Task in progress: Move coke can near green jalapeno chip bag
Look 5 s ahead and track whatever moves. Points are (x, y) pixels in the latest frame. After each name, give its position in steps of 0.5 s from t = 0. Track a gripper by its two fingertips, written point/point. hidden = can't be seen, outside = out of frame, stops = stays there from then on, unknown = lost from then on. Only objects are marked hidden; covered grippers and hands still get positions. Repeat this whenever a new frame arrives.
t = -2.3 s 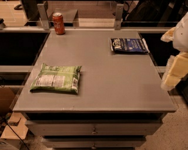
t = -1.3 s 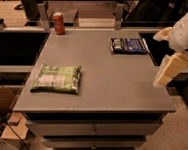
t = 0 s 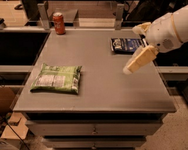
robot gripper: (126, 71)/(134, 30) (111, 56)/(124, 19) (98, 45)/(114, 13) (95, 45)/(111, 14) (86, 42)/(103, 13) (76, 39)/(94, 14) (68, 37)/(86, 16) (64, 36)/(83, 16) (59, 36)/(77, 17) (54, 35)/(72, 18) (50, 35)/(68, 19)

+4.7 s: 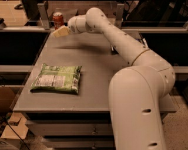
red coke can: (59, 24) (59, 24) (59, 24) (59, 24) (59, 23) (59, 21) (58, 17) (59, 16) (61, 16) (59, 20) (59, 27)
robot gripper: (53, 35)/(71, 18) (49, 34)/(66, 19) (47, 33)/(64, 18) (46, 30)/(62, 17) (50, 26)/(60, 18) (54, 22)/(58, 17) (53, 18)/(58, 13) (54, 17)/(59, 10) (56, 18)/(60, 10) (54, 22)/(59, 14) (55, 29)/(59, 20)

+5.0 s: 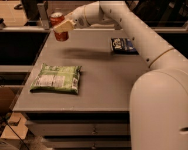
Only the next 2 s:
red coke can: (59, 27) (60, 36) (60, 46) (61, 52) (62, 53)
robot gripper: (55, 29)/(59, 20) (56, 39)/(60, 29) (57, 50)/(61, 38) (58, 57)/(61, 42) (60, 63)/(61, 40)

